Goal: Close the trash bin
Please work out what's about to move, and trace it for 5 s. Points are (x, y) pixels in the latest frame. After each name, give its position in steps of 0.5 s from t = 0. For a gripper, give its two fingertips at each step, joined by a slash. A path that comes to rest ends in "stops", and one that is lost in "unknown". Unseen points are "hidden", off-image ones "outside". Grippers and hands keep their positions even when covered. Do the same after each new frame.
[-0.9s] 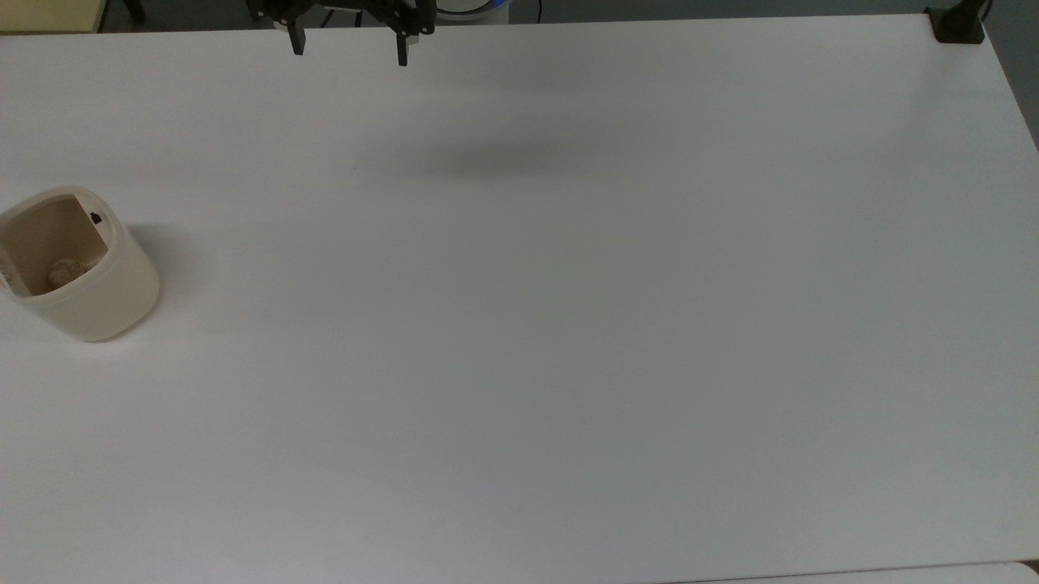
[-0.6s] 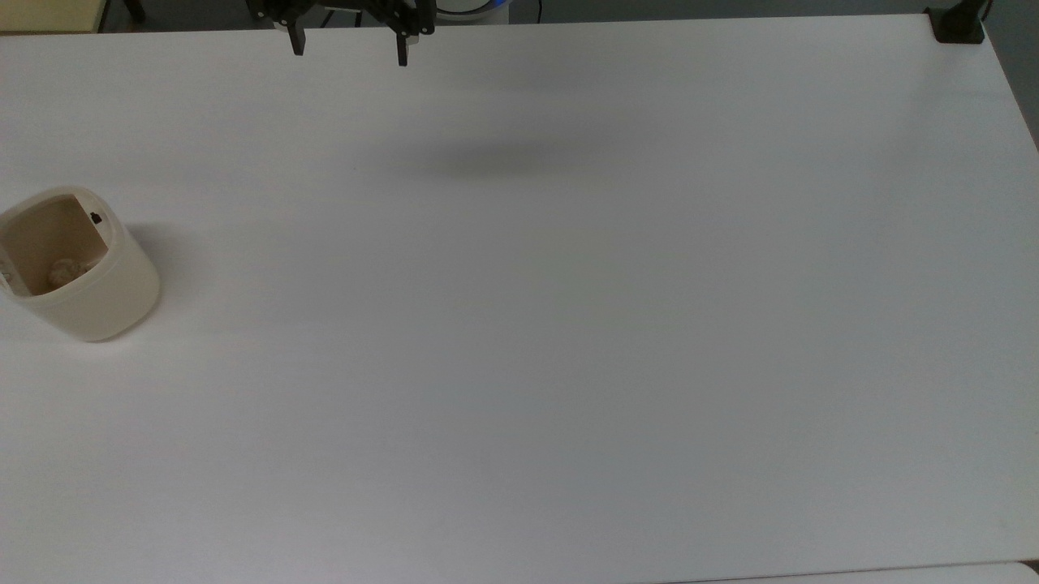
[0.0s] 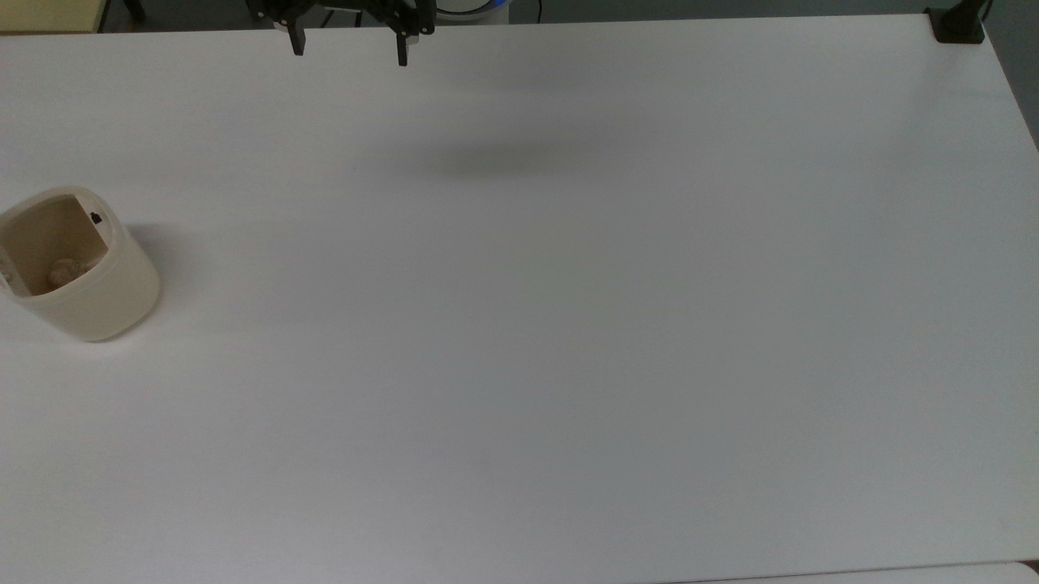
cream trash bin lid: hidden hidden hidden hidden hidden hidden hidden (1, 259) (29, 242) (51, 242) (52, 243)
gripper: (305, 50)/(399, 59) (330, 61)/(377, 65) (355, 68)/(356, 68) (263, 92)/(264, 92) (51, 124)/(52, 125) outside outside outside (25, 221)/(26, 222) (66, 233)/(66, 234) (67, 236)/(68, 236)

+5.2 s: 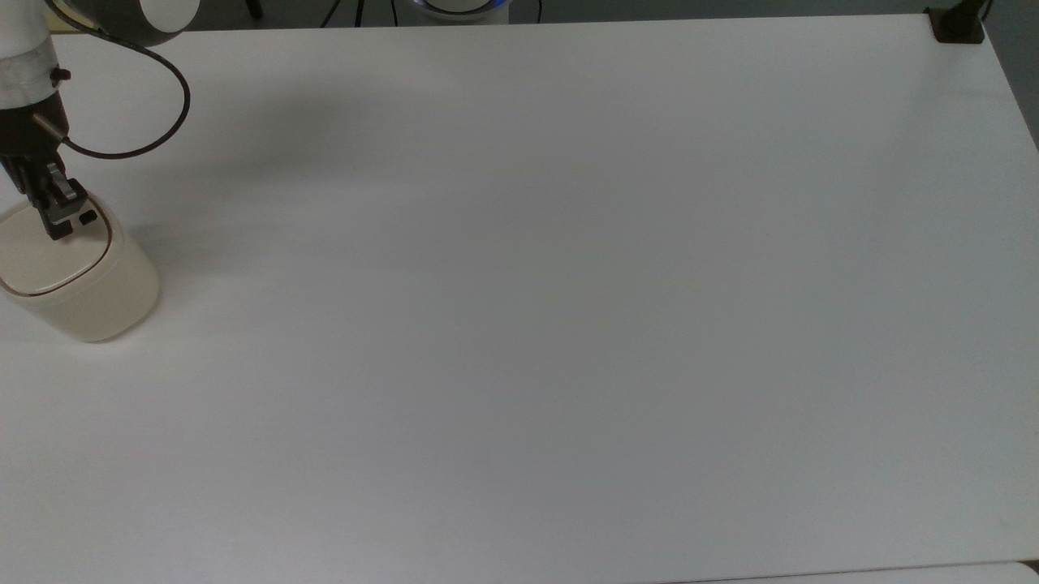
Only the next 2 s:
gripper: (63, 234)/(63, 235) (182, 181)/(183, 181) (349, 114)/(352, 114) (380, 68)/(404, 67) (341, 60)/(429, 59)

